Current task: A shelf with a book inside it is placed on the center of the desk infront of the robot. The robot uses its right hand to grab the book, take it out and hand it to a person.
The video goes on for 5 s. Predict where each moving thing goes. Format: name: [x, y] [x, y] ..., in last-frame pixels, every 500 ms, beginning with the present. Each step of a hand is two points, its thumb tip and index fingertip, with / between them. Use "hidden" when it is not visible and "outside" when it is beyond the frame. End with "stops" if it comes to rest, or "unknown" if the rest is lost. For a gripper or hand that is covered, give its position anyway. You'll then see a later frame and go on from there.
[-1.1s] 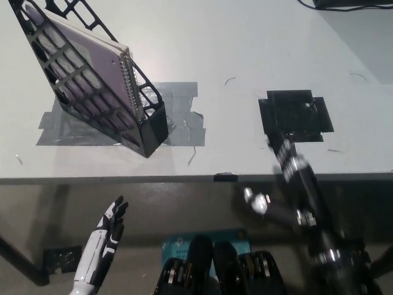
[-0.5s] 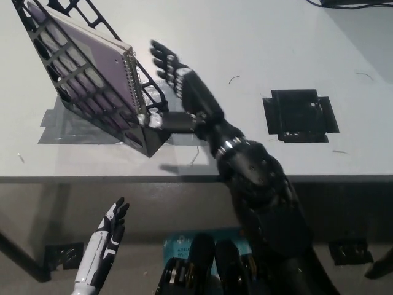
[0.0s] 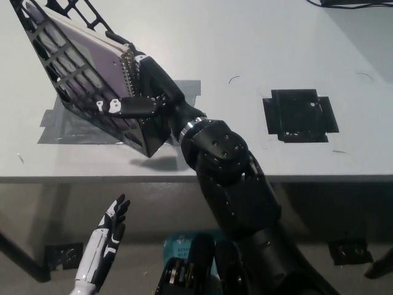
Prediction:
purple spiral notebook: [90, 74] [90, 74] [90, 74] [90, 74] [90, 73] [90, 71] [98, 59] [105, 41] [132, 20] [193, 13] [247, 40]
left robot hand: [123, 224]/[123, 195] [123, 222]/[124, 193] [123, 219]/[124, 190] [124, 216]/[125, 186] [124, 212]/[126, 181] [124, 206]/[126, 176] [125, 202]/[127, 171] stops
right robot hand: [84, 106]/[107, 33] [80, 104]/[102, 35] [88, 115]/[108, 54] [90, 112]/[112, 55] [95, 98]/[115, 51] [103, 84]/[120, 54] [114, 60]/[132, 42] [132, 20]/[150, 15] [187, 0]/[192, 0] [272, 0]/[259, 0] [315, 20]/[297, 21]

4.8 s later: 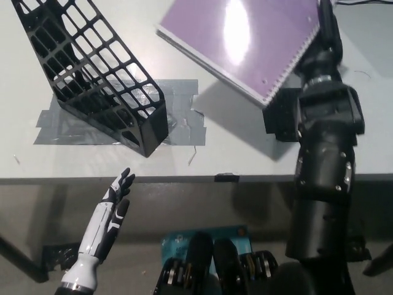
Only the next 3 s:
purple spiral notebook: [246, 22] [248, 66] hidden hidden hidden hidden hidden
left robot hand: [127, 199]/[128, 168] [125, 200]/[127, 170] [124, 200]/[127, 170] [124, 200]/[127, 170] [125, 199]/[127, 169] [125, 202]/[126, 172] [123, 222]/[124, 193]
right robot hand: [322, 0]/[302, 0] [304, 51]/[289, 52] [289, 76]/[283, 66] [291, 60]/[299, 45] [299, 77]/[323, 41] [270, 202]/[295, 152] [247, 252]/[272, 186]

